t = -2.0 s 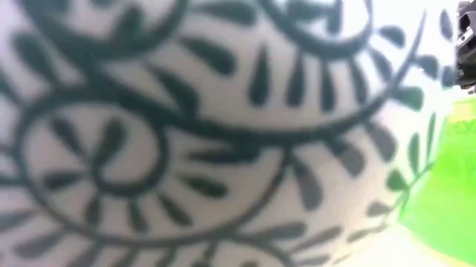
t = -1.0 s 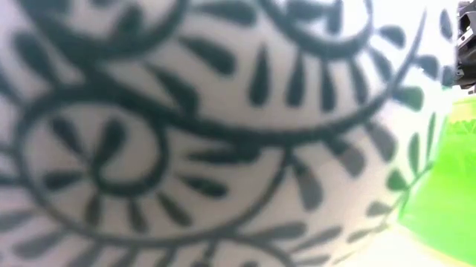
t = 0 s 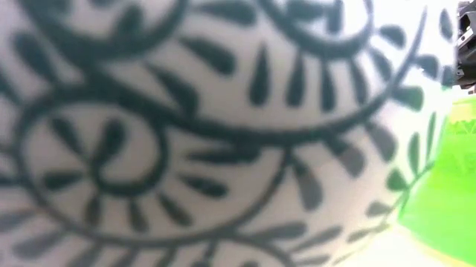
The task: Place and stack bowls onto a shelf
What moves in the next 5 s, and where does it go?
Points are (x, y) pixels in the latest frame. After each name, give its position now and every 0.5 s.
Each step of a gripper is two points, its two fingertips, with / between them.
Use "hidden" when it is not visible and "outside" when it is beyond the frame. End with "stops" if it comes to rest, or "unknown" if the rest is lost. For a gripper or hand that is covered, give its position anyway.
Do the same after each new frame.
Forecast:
robot's left gripper: (134, 73)/(131, 56) (121, 0)/outside outside outside outside outside outside outside outside outside outside
robot's right gripper: (380, 71)/(374, 79) (380, 71)/(374, 78) (379, 62)/(374, 72) (381, 42)/(376, 56) outside (394, 16)/(397, 34) (430, 94)/(432, 106) (414, 146)/(419, 152) (424, 168)/(424, 168) (407, 75)/(407, 75) (317, 58)/(317, 58)

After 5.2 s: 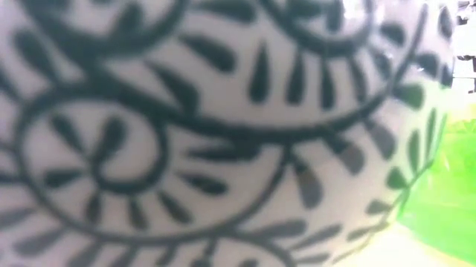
robot's right gripper: (311, 72)/(311, 72) (305, 84)/(305, 85) (304, 94)/(304, 95) (310, 50)/(312, 59) (400, 1)/(378, 23) (380, 113)/(356, 117) (373, 133)/(352, 131) (375, 150)/(354, 141) (359, 147)/(338, 138) (366, 162)/(360, 159) (398, 150)/(395, 149)

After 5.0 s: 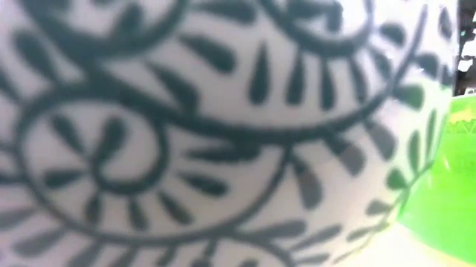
robot's right gripper: (398, 150)/(395, 149) (460, 23)/(454, 25) outside (271, 11)/(268, 11) (266, 31)/(264, 31) (274, 45)/(272, 45) (272, 42)/(261, 41) outside/(268, 4) outside/(358, 15) (354, 119)/(363, 128) (356, 153)/(359, 156)

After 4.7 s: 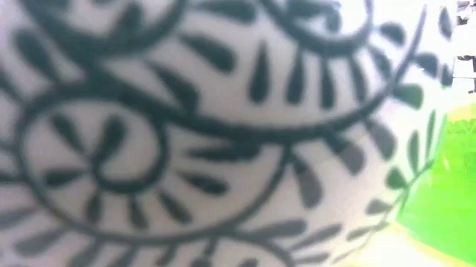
robot's right gripper: (355, 147)/(363, 153) (356, 154)/(356, 155) (354, 113)/(354, 114) (376, 10)/(376, 11) (324, 32)/(324, 32) (315, 60)/(315, 60) (313, 71)/(313, 71) (311, 71)/(314, 73) (320, 6)/(322, 11) outside outside

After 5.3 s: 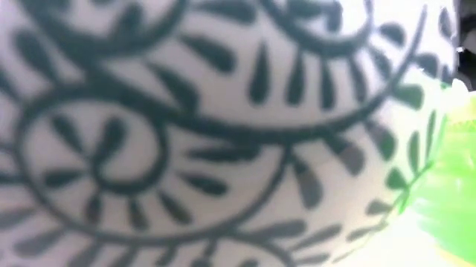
robot's right gripper: outside outside outside (440, 93)/(440, 94) (368, 12)/(369, 14) (292, 11)/(292, 13) (255, 40)/(256, 41) (252, 38)/(253, 39) (249, 38)/(250, 40) (246, 41)/(247, 42) (247, 52)/(247, 54)

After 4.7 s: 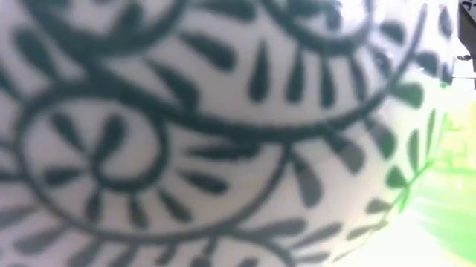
robot's right gripper: (245, 53)/(245, 54) (249, 45)/(252, 52) (232, 0)/(235, 11) (198, 7)/(199, 8) (198, 15)/(199, 16) (198, 32)/(199, 33) (216, 3)/(217, 4) outside outside outside outside

